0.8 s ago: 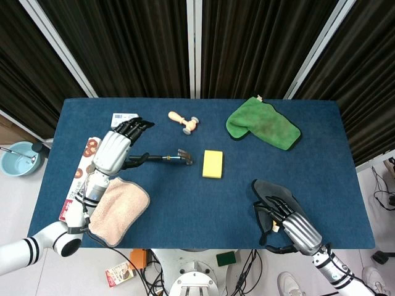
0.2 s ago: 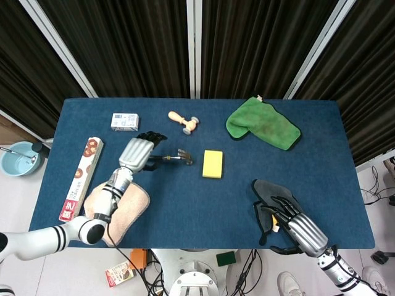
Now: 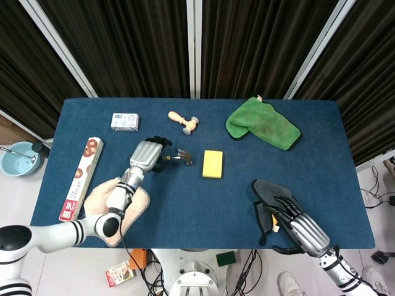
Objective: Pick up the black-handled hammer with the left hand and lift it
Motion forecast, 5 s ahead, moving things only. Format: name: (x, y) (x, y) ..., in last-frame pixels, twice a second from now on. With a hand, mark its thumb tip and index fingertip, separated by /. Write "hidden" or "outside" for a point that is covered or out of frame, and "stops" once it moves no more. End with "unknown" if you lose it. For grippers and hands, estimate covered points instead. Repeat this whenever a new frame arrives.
black-handled claw hammer: (162, 158) (162, 158) (162, 158) (161, 157) (158, 154) (160, 149) (179, 153) (187, 158) (182, 156) (181, 155) (165, 151)
left robot hand: (164, 166)/(172, 144) (170, 165)/(176, 151) (172, 164)/(176, 152) (172, 163)/(175, 152) (170, 160)/(173, 149) (173, 157)/(177, 143) (189, 160)/(195, 148) (197, 164)/(203, 154) (193, 161)/(199, 151) (193, 160)/(198, 150) (178, 157)/(182, 146)
right robot hand: (272, 247)/(264, 206) (275, 245)/(267, 204) (275, 245)/(268, 203) (276, 244)/(270, 202) (277, 244)/(271, 202) (277, 244)/(271, 202) (278, 243)/(272, 201) stops

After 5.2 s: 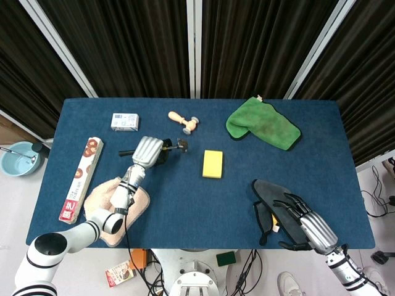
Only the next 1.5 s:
left robot hand: (167, 155)/(171, 143) (163, 157)/(167, 143) (147, 157)/(151, 129) (91, 145)/(89, 112)
right robot hand: (278, 243)/(273, 200) (279, 243)/(275, 201) (286, 241)/(283, 200) (307, 234)/(308, 195)

